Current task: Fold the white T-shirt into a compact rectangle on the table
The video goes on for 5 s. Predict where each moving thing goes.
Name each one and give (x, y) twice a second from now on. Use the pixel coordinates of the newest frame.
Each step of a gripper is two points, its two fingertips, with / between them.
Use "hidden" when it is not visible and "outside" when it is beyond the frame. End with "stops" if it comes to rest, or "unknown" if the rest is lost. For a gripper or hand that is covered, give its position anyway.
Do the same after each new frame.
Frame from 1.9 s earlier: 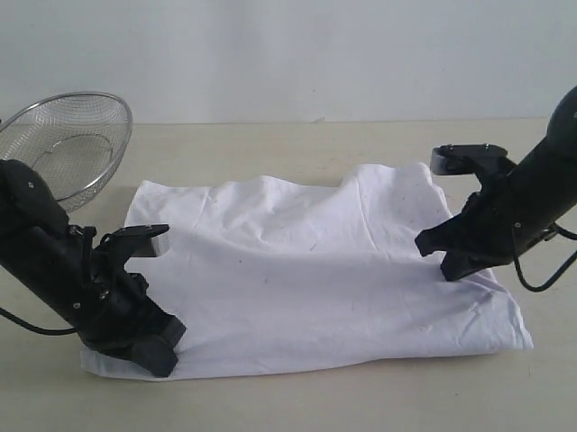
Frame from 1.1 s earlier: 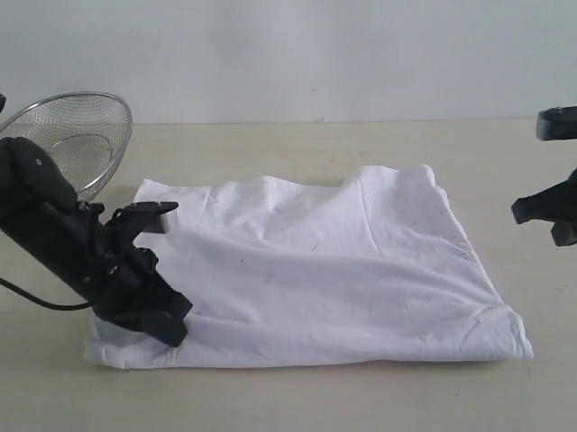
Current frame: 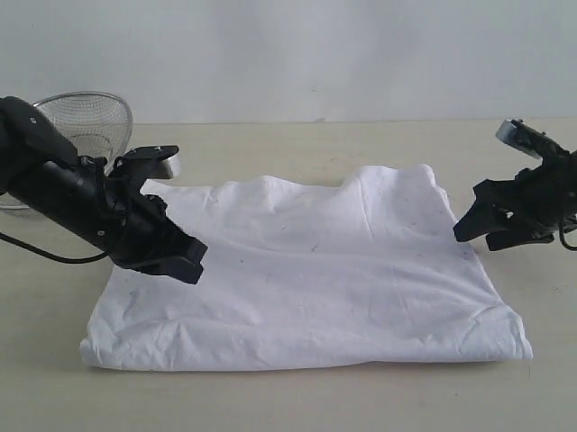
white T-shirt: (305, 276) (305, 277) (300, 278) (342, 277) (370, 274) (334, 272) (299, 274) (285, 276) (279, 277) stops
robot's left gripper: (199, 276)/(201, 276) (197, 277)/(199, 277) (191, 286)/(194, 286) (203, 289)/(205, 290) (244, 317)/(246, 318) (245, 317)/(247, 318) (245, 317)/(247, 318) (245, 317)/(247, 318) (246, 316)/(248, 316) (187, 265)/(189, 267) (146, 293)/(149, 294)
robot's right gripper: (454, 236)/(483, 245) (425, 250)/(451, 269) (406, 273)/(409, 274) (478, 268)/(481, 269) (483, 248)/(485, 248) (361, 217)/(364, 217) (297, 228)/(301, 227) (265, 206)/(269, 206) (254, 247)/(257, 246) (229, 231)/(273, 226) (319, 183)/(350, 168)

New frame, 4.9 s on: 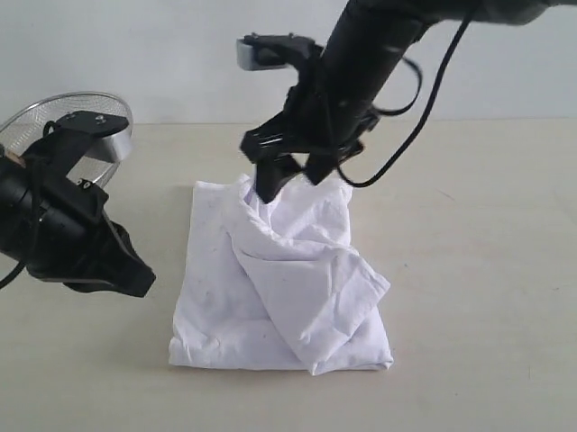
white T-shirt: (279, 277) (279, 277) (279, 277) (278, 277) (270, 288) (270, 288) (270, 288) (270, 288) (269, 286) (266, 280) (264, 273)
robot's left gripper: (147, 283)/(150, 284) (173, 287)/(176, 288) (220, 290)/(222, 291) (226, 279)/(229, 280) (149, 260)/(152, 261) (169, 257)/(172, 257) (172, 192)/(174, 191) (179, 208)/(180, 207) (171, 217)/(184, 209) (196, 222)/(217, 205) (210, 191)/(212, 190)
robot's right gripper: (259, 196)/(304, 181) (447, 160)/(447, 159) (425, 302)/(425, 301) (361, 306)/(362, 306) (243, 271)/(243, 271) (349, 215)/(349, 215) (349, 276)/(349, 276) (347, 303)/(347, 303) (359, 319)/(359, 319) (367, 333)/(367, 332) (363, 334)/(363, 334)

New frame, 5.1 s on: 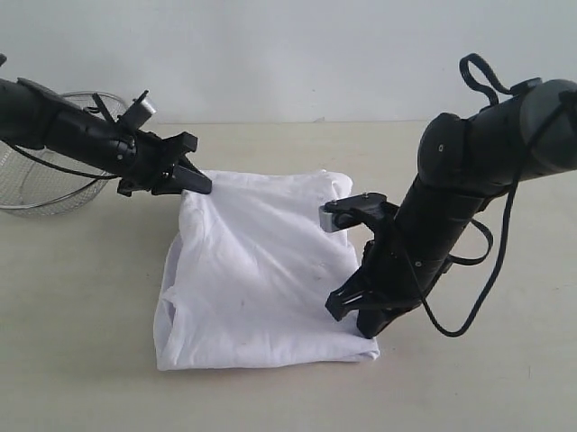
white T-shirt: (263, 272) (256, 265) (253, 264) (254, 266) (254, 269) (254, 270) (254, 269) (254, 269) stops
robot's left gripper: (207, 189)/(210, 188) (207, 167)/(209, 166) (189, 177)/(217, 167) (216, 161)/(218, 160) (248, 286)/(251, 286) (215, 330)/(217, 331) (214, 330)/(217, 331) (214, 330)/(216, 331) (214, 330)/(216, 331) (198, 274)/(201, 275) (156, 224)/(159, 225)
robot's right gripper: (362, 332)/(363, 332) (345, 257)/(345, 257) (343, 246)/(343, 246) (328, 186)/(328, 186) (317, 183)/(317, 183) (331, 171)/(331, 171) (338, 183)/(338, 183) (331, 183)/(331, 183) (339, 115)/(339, 115) (328, 110)/(328, 110) (330, 178)/(330, 178)

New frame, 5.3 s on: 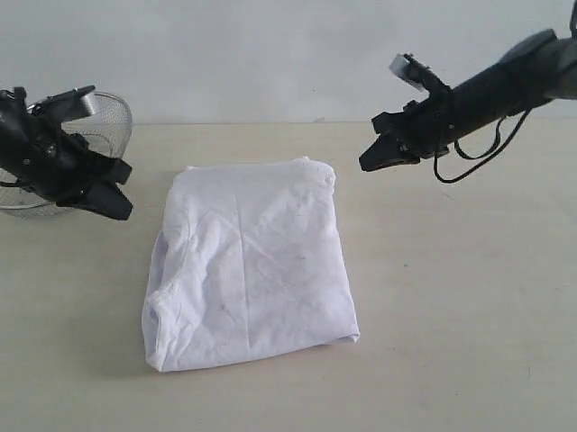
white T-shirt: (252, 266) (252, 266) (252, 265) (263, 257) (318, 228) (369, 200) (393, 186) (398, 182) (402, 178) stops
robot's left gripper: (129, 213)/(132, 212) (135, 198)/(138, 197) (136, 197)/(138, 196) (137, 199)/(139, 199) (138, 201)/(140, 201) (140, 200)/(142, 199) (139, 198)/(142, 197) stops
robot's right gripper: (359, 167)/(360, 167) (327, 193)/(335, 198) (305, 183)/(326, 199) (306, 196)/(306, 196) (373, 171)/(373, 171) (426, 137)/(427, 137) (434, 128)/(435, 128) (435, 130)/(436, 130) (425, 116)/(448, 116) (437, 94)/(439, 94) (437, 140)/(437, 140)

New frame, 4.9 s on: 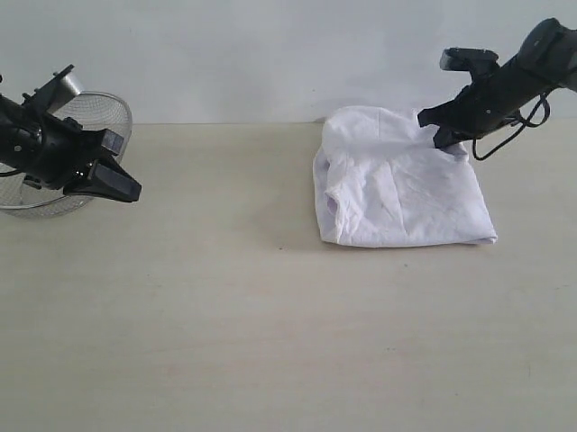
robot's left gripper: (138, 195)/(141, 194) (132, 144)/(134, 143) (34, 115)/(38, 115) outside outside outside outside outside outside stops
robot's right gripper: (436, 143)/(437, 143) (447, 50)/(447, 50) outside (464, 187)/(464, 187) (485, 277)/(485, 277) (525, 232)/(525, 232) outside outside outside stops

